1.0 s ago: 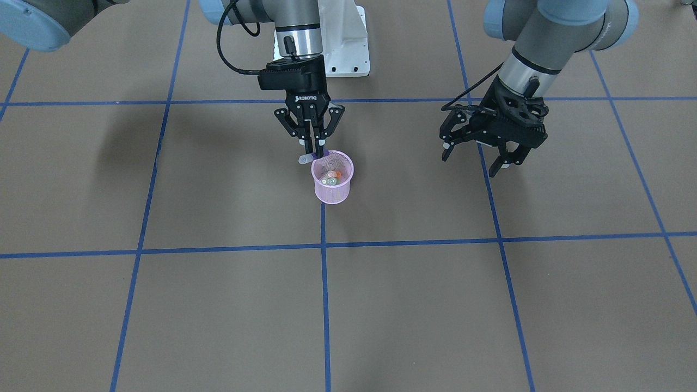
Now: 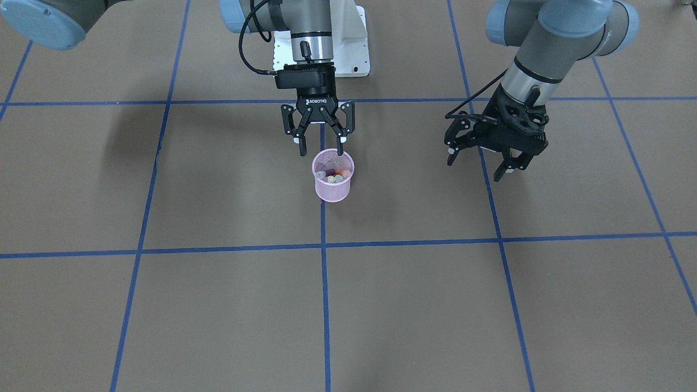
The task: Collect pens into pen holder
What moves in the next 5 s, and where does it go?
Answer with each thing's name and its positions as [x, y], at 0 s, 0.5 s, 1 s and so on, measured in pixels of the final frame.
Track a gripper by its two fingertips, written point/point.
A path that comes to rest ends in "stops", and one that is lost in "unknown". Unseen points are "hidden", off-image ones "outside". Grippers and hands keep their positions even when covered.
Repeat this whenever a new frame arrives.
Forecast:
robot's left gripper: [496, 180]/[454, 165] [568, 185]/[523, 169] [659, 177]/[613, 161] outside/[660, 158] outside/[692, 162] outside outside/[687, 152] outside/[691, 150] outside outside outside
robot's right gripper: [337, 154]/[301, 154] [272, 159]/[231, 160] [151, 188]/[108, 191] outside outside outside outside outside stops

